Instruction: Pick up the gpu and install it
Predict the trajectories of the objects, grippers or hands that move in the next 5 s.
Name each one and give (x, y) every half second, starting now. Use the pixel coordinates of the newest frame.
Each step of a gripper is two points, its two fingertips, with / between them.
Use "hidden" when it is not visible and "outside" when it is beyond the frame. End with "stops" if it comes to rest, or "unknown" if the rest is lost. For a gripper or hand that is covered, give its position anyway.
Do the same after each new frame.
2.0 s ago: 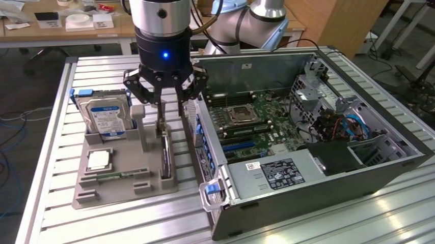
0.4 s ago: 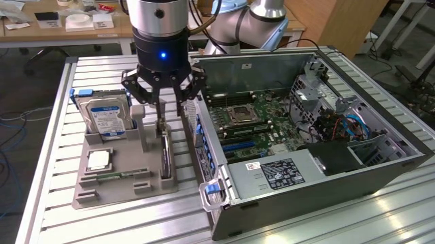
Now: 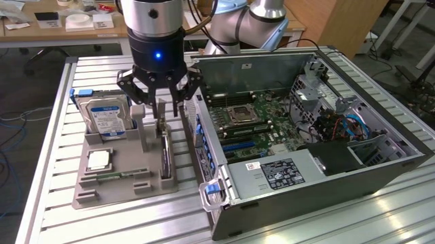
gripper: (175, 114)/(157, 116) (173, 115)/(156, 116) (173, 117)/(156, 119) (173, 120)/(156, 122) (173, 123)/(156, 124) (173, 123)/(156, 125) (171, 125)/(154, 127) (171, 128)/(154, 130) (171, 131)/(155, 133) (171, 134)/(155, 136) (171, 135)/(155, 137)

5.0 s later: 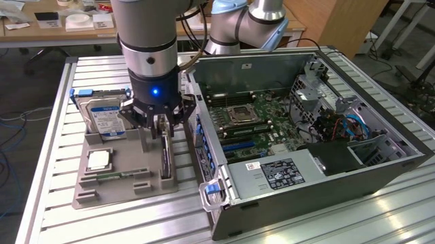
gripper: (171, 135)/(155, 137) (172, 136)/(156, 138) (172, 137)/(156, 139) (173, 139)/(157, 141) (173, 141)/(157, 143) (173, 144)/(158, 146) (173, 145)/(158, 147) (173, 146)/(158, 148) stops

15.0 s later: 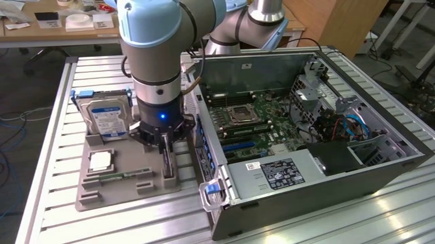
graphics card: (167, 149) (167, 149) (167, 149) (167, 149) (167, 149) (167, 148) (167, 145) (166, 140) (165, 134) (165, 127) (164, 120)
gripper: (170, 150)/(162, 152) (170, 150)/(162, 152) (170, 150)/(162, 152) (170, 150)/(162, 152) (170, 150)/(162, 152) (170, 149)/(162, 150) (169, 145)/(161, 146) (169, 139)/(161, 141) (168, 133)/(160, 134) (168, 126)/(159, 127) (167, 118)/(158, 119)

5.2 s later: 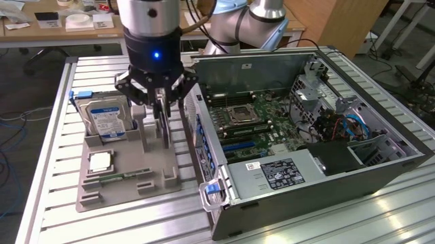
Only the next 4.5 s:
graphics card: (164, 117) (163, 108) (162, 99) (162, 92) (162, 89) (161, 85) (161, 82) (168, 80) (179, 80) (191, 79)
gripper: (167, 115)/(157, 116) (166, 106)/(156, 108) (165, 97)/(155, 99) (165, 90)/(154, 91) (164, 82)/(153, 83) (164, 79)/(153, 80) (164, 79)/(153, 80) (169, 79)/(159, 80) (180, 78)/(169, 79) (192, 77)/(182, 77)

